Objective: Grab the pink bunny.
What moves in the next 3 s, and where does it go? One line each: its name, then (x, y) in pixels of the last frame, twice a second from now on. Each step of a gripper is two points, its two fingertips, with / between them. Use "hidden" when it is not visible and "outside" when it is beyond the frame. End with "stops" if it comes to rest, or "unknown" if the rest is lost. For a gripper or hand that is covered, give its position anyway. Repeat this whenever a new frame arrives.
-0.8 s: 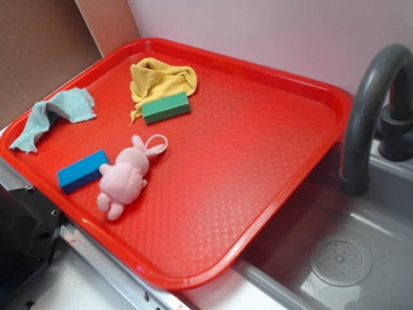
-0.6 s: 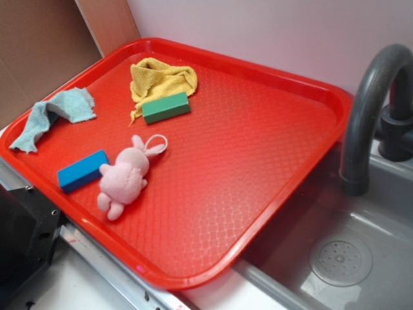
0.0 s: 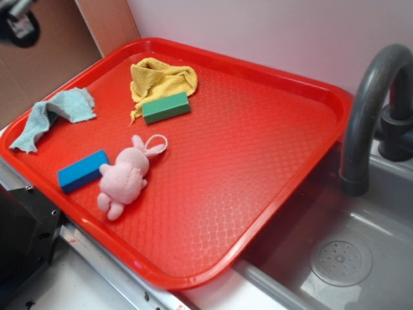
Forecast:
pink plush bunny: (127, 177) (127, 177) (127, 177) (122, 176) (112, 182) (102, 141) (96, 117)
robot's right gripper: outside/(25, 44) (47, 83)/(93, 88) (110, 132)/(152, 145) (123, 166)/(163, 186) (119, 181)/(154, 202) (117, 177)/(143, 191) (90, 76)/(120, 85)

